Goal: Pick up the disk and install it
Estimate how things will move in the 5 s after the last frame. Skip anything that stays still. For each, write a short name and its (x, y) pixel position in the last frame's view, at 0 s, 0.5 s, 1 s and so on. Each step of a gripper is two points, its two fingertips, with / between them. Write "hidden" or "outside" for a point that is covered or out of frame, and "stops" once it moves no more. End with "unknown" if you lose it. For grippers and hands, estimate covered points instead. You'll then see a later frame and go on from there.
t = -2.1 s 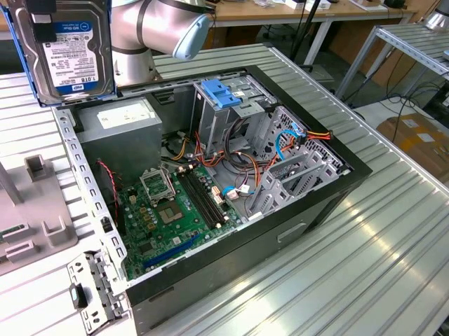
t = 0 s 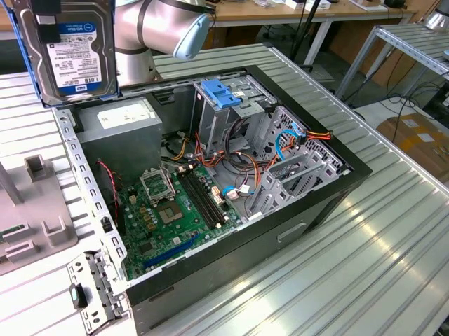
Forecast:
hard disk in blue caddy: (72, 49) (73, 50) (75, 50) (77, 51) (79, 52) (80, 53) (82, 54) (84, 55) (86, 56) stops
gripper: (45, 34)/(50, 46) (46, 34)/(51, 46) (48, 35)/(53, 47) (50, 37)/(56, 48) (52, 37)/(58, 49) (55, 38)/(61, 50) (57, 39)/(63, 51) (59, 40)/(65, 52) (60, 41)/(66, 53) (62, 42)/(68, 54) (63, 43)/(69, 55)

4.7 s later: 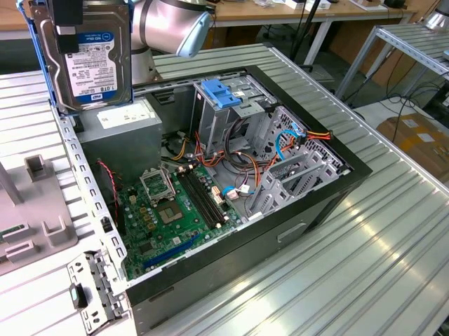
hard disk in blue caddy: (88, 57) (89, 58) (90, 59) (92, 60) (93, 61) (95, 62) (96, 63) (99, 64) (101, 66) (104, 68) (106, 69)
gripper: (62, 42)/(68, 55) (64, 44)/(70, 56) (65, 45)/(71, 57) (67, 45)/(73, 58) (68, 46)/(74, 59) (69, 47)/(76, 60) (71, 48)/(78, 61) (74, 50)/(80, 63) (76, 51)/(83, 64) (79, 53)/(86, 66) (81, 54)/(88, 67)

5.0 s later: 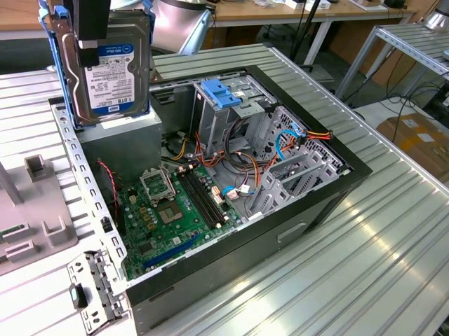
hard disk in blue caddy: (106, 69) (108, 70) (109, 71) (111, 72) (113, 72) (114, 73) (115, 73) (117, 73) (122, 75) (129, 77) (134, 78)
gripper: (81, 54)/(88, 67) (83, 56)/(90, 69) (85, 57)/(92, 70) (87, 57)/(94, 70) (89, 58)/(96, 71) (90, 58)/(98, 72) (92, 59)/(99, 72) (93, 59)/(101, 72) (95, 59)/(103, 73) (97, 60)/(105, 73) (112, 64)/(120, 78)

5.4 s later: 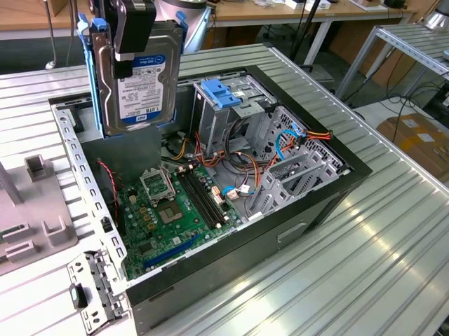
hard disk in blue caddy: (135, 78) (137, 79) (138, 79) (140, 79) (141, 79) (143, 80) (145, 80) (147, 81) (150, 82) (153, 84) (156, 85)
gripper: (114, 65)/(122, 78) (115, 65)/(123, 78) (116, 65)/(125, 79) (118, 65)/(126, 79) (119, 65)/(128, 79) (121, 65)/(130, 79) (124, 65)/(132, 79) (126, 66)/(135, 79) (131, 68)/(140, 81) (133, 70)/(142, 83) (135, 71)/(144, 85)

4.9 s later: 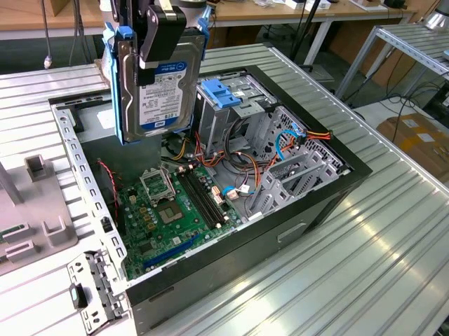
hard disk in blue caddy: (156, 85) (158, 86) (159, 87) (161, 88) (163, 89) (165, 90) (166, 91) (168, 93) (170, 94) (172, 96) (175, 97)
gripper: (135, 71)/(144, 85) (137, 72)/(146, 86) (139, 73)/(148, 87) (140, 74)/(149, 88) (142, 75)/(151, 89) (144, 76)/(153, 90) (146, 77)/(155, 91) (148, 78)/(157, 93) (150, 80)/(160, 94) (152, 81)/(162, 96) (155, 83)/(165, 97)

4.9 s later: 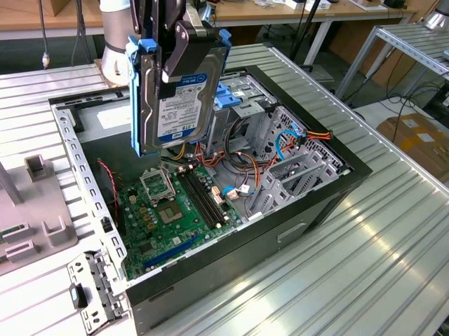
hard disk in blue caddy: (175, 97) (177, 99) (180, 100) (183, 103) (186, 105) (189, 106) (191, 108) (193, 109) (196, 111) (198, 112) (201, 115)
gripper: (155, 83)/(165, 97) (158, 84)/(168, 99) (160, 86)/(170, 100) (163, 88)/(173, 102) (166, 90)/(177, 105) (170, 92)/(180, 107) (172, 93)/(182, 108) (173, 94)/(184, 110) (176, 96)/(187, 111) (178, 97)/(190, 113) (182, 100)/(194, 116)

